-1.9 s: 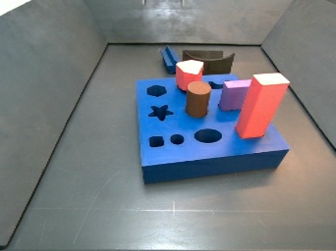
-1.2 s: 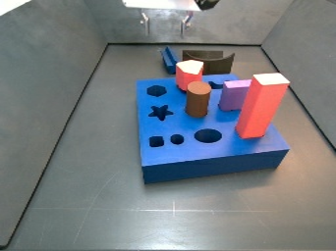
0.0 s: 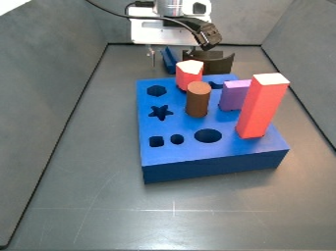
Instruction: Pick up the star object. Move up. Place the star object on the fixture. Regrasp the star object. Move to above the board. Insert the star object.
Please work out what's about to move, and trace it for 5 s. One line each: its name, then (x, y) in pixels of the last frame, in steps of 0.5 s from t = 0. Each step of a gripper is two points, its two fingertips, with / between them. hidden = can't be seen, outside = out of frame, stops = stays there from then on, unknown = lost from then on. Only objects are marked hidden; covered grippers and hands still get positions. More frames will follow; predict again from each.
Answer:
blue star peg: (171, 60) (170, 60) (170, 60) (171, 57) (172, 54) (172, 40) (173, 20) (174, 7) (190, 18) (206, 9) (212, 9)
gripper: (185, 68)/(157, 67) (182, 68)/(154, 68) (176, 66)/(163, 66) (179, 63)/(166, 64) (180, 60)/(167, 60) (181, 43)/(167, 43) (182, 22)/(168, 22) (185, 8)/(169, 9) (200, 19)/(184, 19) (215, 7)/(199, 9) (223, 6)/(206, 8)

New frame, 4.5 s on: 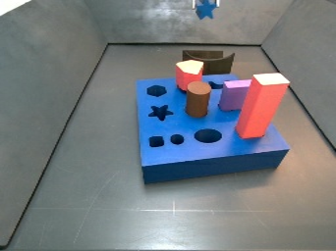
blue star peg: (206, 9) (212, 9) (211, 10) (209, 21) (208, 48) (208, 52) stops
gripper: (215, 7)/(199, 9) (223, 6)/(206, 8) (223, 6)/(206, 7) (220, 22)/(204, 22) (218, 47)/(203, 47) (218, 53)/(204, 53) (229, 46)/(197, 45) (234, 21)/(200, 21) (241, 1)/outside stops

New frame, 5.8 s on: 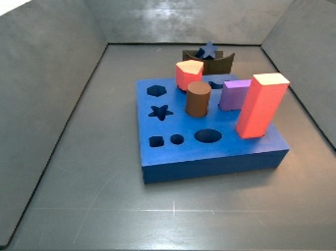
blue star peg: (207, 52) (207, 52) (207, 52) (207, 52) (207, 52) (207, 52) (208, 47) (209, 23) hidden hidden hidden
gripper: outside outside outside (228, 15)/(193, 13) (223, 37)/(191, 37) (221, 54)/(191, 55) (215, 49)/(201, 48) (217, 22)/(203, 20) outside outside outside

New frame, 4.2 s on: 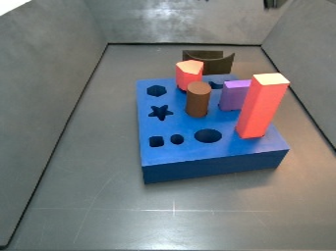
blue star peg: hidden hidden hidden hidden hidden hidden hidden (159, 43) (163, 60) (168, 77) (167, 84)
gripper: outside outside outside outside outside outside outside (174, 38)/(148, 34) (179, 67)/(158, 59) (182, 77)/(163, 69) (180, 81)/(162, 73)

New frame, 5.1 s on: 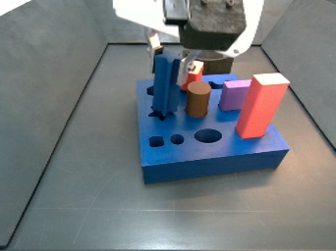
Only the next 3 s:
blue star peg: (166, 84) (160, 89) (158, 89) (157, 89) (158, 89) (158, 94) (159, 101)
gripper: (179, 83)/(161, 75) (173, 87)/(154, 79) (169, 86)/(150, 81) (170, 86)/(150, 81) (170, 86)/(151, 80) (173, 97)/(154, 90) (170, 109)/(153, 103)

